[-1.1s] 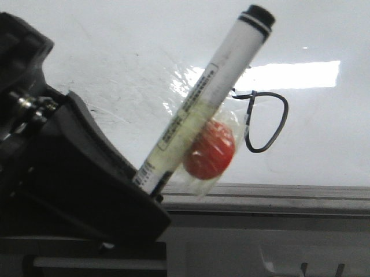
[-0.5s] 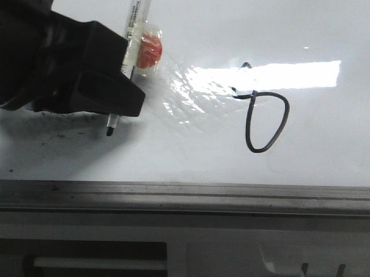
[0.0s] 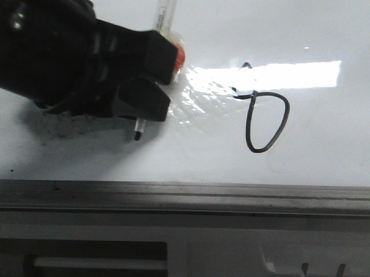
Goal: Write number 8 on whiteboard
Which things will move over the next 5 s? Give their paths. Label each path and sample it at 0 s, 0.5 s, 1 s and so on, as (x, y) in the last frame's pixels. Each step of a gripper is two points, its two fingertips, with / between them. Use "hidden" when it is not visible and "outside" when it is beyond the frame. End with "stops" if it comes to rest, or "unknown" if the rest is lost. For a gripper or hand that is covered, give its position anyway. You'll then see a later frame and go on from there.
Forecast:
white marker with taped red magnet: (156, 56) (175, 69) (168, 61) (172, 62) (176, 69) (177, 70) (177, 70) (176, 70) (176, 70) (176, 70) (179, 70)
black robot gripper: (163, 111)/(171, 66) (182, 121)/(207, 81) (176, 110)/(203, 69) (180, 110)/(211, 71) (183, 111)/(212, 72) (203, 105)/(216, 62) (188, 80)/(186, 26) outside outside outside outside

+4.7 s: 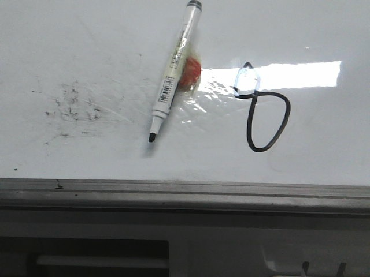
white marker with taped red magnet: (176, 70) (182, 70) (186, 70) (184, 70) (182, 70) (181, 70) (180, 70) (177, 70) (175, 71) stops

